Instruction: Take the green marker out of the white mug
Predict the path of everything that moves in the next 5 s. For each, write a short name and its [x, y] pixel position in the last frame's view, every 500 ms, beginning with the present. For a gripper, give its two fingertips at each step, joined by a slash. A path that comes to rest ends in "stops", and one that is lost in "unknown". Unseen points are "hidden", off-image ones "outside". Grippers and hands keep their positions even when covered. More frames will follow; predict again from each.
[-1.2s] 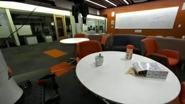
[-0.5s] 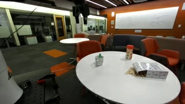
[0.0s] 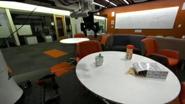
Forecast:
green marker: [99, 59] [99, 59] [99, 59] [99, 59] [99, 59] [99, 59] [99, 59] [99, 58] [101, 51] [104, 59] [111, 70]
gripper: [96, 38]/[87, 37] [98, 47]/[91, 47] [100, 53]/[95, 53] [100, 56]/[97, 56] [101, 57]/[98, 57] [100, 58]/[99, 58] [100, 59]/[100, 59] [100, 57]/[100, 57] [100, 49]/[100, 49] [104, 59]/[104, 59] [111, 70]/[111, 70]

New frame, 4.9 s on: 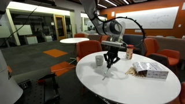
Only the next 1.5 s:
green marker: [108, 69] [118, 74] [121, 79] [121, 79]
gripper: [109, 68]/[108, 68] [119, 72]/[119, 72] [122, 69]/[116, 69] [120, 49]/[110, 47]

